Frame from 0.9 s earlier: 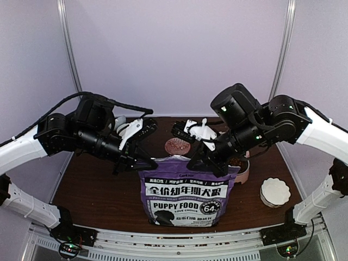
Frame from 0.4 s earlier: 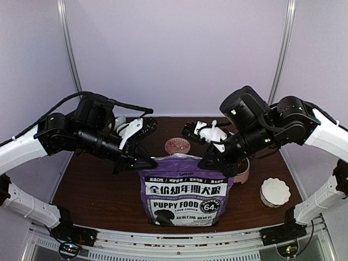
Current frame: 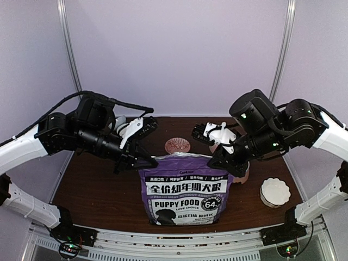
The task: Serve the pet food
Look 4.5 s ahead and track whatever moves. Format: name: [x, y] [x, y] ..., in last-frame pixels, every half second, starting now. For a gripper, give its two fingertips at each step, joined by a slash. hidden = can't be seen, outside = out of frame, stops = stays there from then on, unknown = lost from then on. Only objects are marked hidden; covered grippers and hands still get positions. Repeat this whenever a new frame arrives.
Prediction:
purple puppy food bag: [185, 190] [185, 189] [183, 187] [177, 181] [162, 167] [150, 157] [144, 151] stops
robot's left gripper: [156, 164]/[156, 164] [156, 161]/[156, 161] [154, 159]/[154, 159] [150, 155]/[150, 155] [137, 144]/[138, 144] [112, 125]/[113, 125] [105, 116]/[122, 121] [77, 108]/[93, 103] [53, 157]/[69, 149] [63, 145]/[80, 142]
robot's right gripper: [209, 164]/[210, 161] [213, 162]/[214, 161] [216, 160]/[217, 159] [222, 158]/[222, 156] [230, 160]/[236, 148] [225, 144]/[243, 127] [234, 128]/[254, 126] [265, 122]/[283, 131] [283, 138]/[298, 147] [280, 140]/[296, 148]

